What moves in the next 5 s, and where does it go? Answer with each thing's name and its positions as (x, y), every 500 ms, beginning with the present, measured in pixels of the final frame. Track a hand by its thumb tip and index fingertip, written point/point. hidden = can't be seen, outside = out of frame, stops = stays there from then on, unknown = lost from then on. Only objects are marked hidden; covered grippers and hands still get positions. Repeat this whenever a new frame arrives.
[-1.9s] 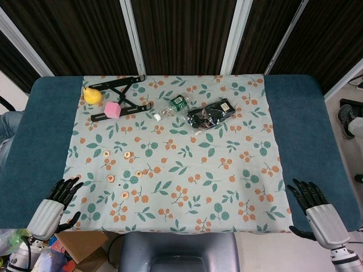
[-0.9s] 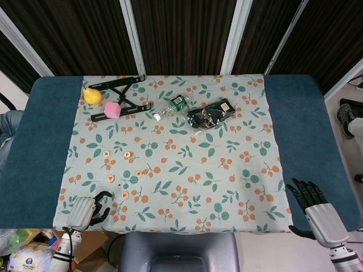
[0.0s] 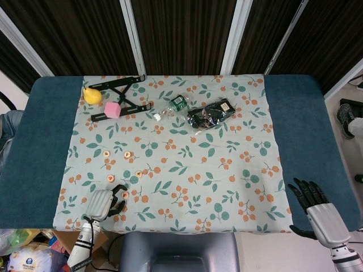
round wooden chess piece: (125, 195) (125, 195) (125, 196) (113, 185) (108, 178) (109, 178) (109, 177) (109, 177) hidden hidden hidden
left robot hand: (124, 201)/(126, 190) (125, 200)/(128, 190) (126, 200)/(127, 192) (115, 189)/(115, 181) (109, 182)/(110, 174) (110, 182)/(111, 174) (111, 181)/(112, 173) (119, 180)/(120, 170) (132, 179)/(133, 169) (137, 179)/(138, 170) (138, 179)/(139, 171)

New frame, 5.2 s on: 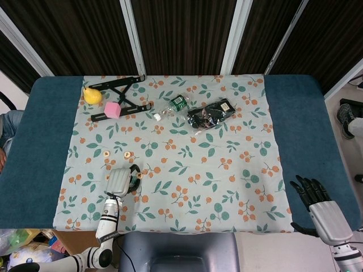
round wooden chess piece: (139, 175) (136, 174) (117, 174) (112, 176) (109, 177) stops
left robot hand: (139, 179)/(139, 172) (135, 177)/(136, 170) (116, 178)/(117, 170) (112, 180)/(112, 172) (109, 180)/(109, 172) (108, 180)/(108, 172) (106, 178)/(108, 170) (105, 161)/(106, 153) (104, 156)/(105, 147) stops

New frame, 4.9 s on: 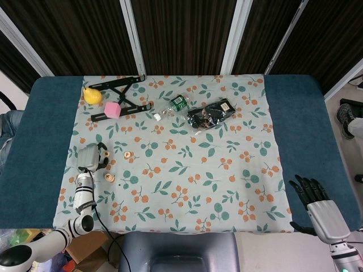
round wooden chess piece: (107, 154) (106, 154) (115, 160) (107, 173) (107, 176) (107, 176) (107, 176) (107, 176) (107, 176) hidden hidden
left robot hand: (107, 158)/(106, 150) (107, 158)/(106, 151) (115, 164)/(115, 156) (107, 177)/(108, 169) (106, 180)/(107, 172) (107, 180)/(108, 172) (107, 178)/(109, 169) (115, 170)/(117, 159) (126, 156)/(127, 146) (126, 157)/(127, 147) (128, 159)/(129, 150)

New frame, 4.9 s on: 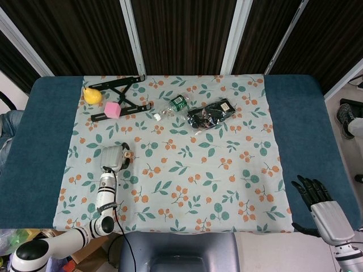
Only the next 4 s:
round wooden chess piece: (127, 154) (129, 155) (126, 158) (111, 174) (107, 175) stops
left robot hand: (128, 159)/(129, 150) (129, 159)/(129, 151) (127, 162)/(127, 154) (111, 178)/(112, 170) (107, 178)/(108, 170) (105, 179)/(106, 171) (106, 179)/(107, 170) (98, 188)/(100, 171) (87, 200)/(88, 173)

